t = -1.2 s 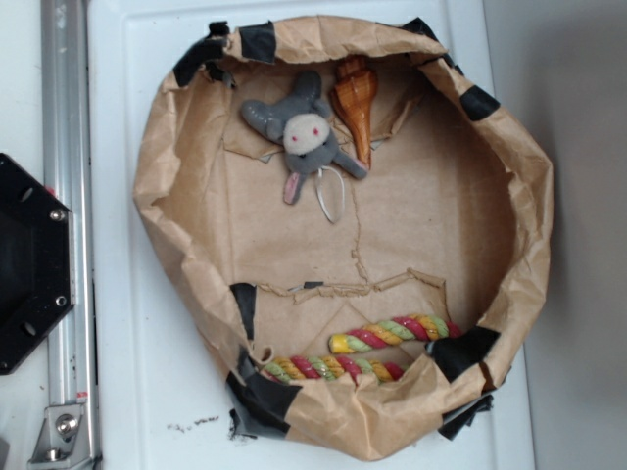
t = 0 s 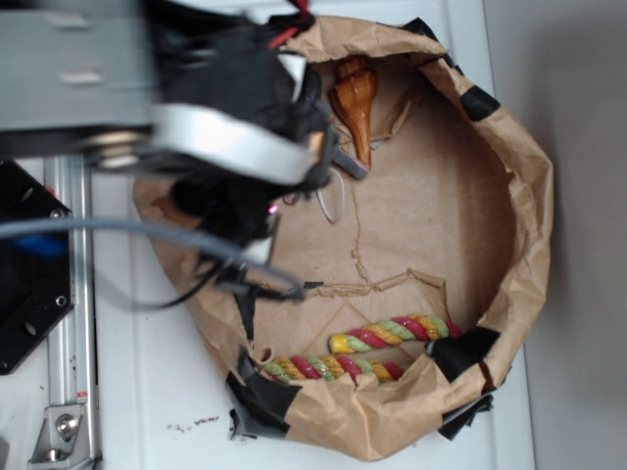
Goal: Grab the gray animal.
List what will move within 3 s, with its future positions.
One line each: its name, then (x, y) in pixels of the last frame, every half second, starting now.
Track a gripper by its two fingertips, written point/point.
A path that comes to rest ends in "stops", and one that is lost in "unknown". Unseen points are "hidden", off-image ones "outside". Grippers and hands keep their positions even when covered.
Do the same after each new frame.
gray plush animal: (301, 132) (301, 132) (301, 131) (300, 129) (306, 121) (314, 111) (319, 106)
robot's right gripper: (286, 116)/(264, 232) (319, 93)/(299, 190) (285, 105)/(263, 192) (298, 95)/(278, 179) (331, 78)/(314, 154) (322, 90)/(312, 147) (327, 105)/(326, 165)

